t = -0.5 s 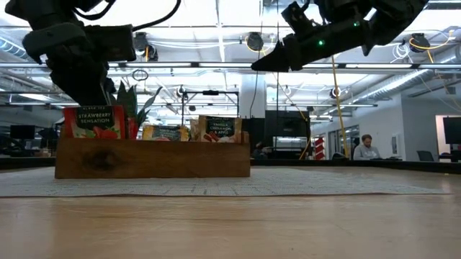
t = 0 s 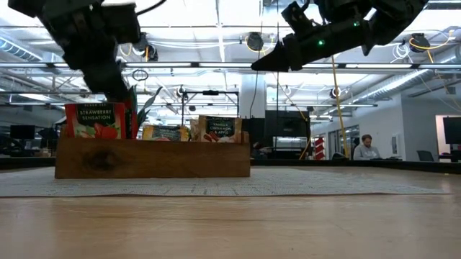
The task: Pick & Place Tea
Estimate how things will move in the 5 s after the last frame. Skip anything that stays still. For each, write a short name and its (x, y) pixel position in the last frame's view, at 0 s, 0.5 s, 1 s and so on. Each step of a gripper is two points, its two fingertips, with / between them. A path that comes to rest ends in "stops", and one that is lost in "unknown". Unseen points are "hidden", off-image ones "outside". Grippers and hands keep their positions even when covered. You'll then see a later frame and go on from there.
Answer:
robot's left gripper: (134, 105)/(132, 101) outside (110, 27)/(109, 23) (105, 46)/(104, 43) (105, 48)/(104, 46) stops
robot's right gripper: (250, 67)/(253, 66) (271, 74)/(275, 74) (312, 80)/(315, 84) (332, 90)/(337, 95) (344, 90)/(349, 93) (345, 84)/(344, 88) stops

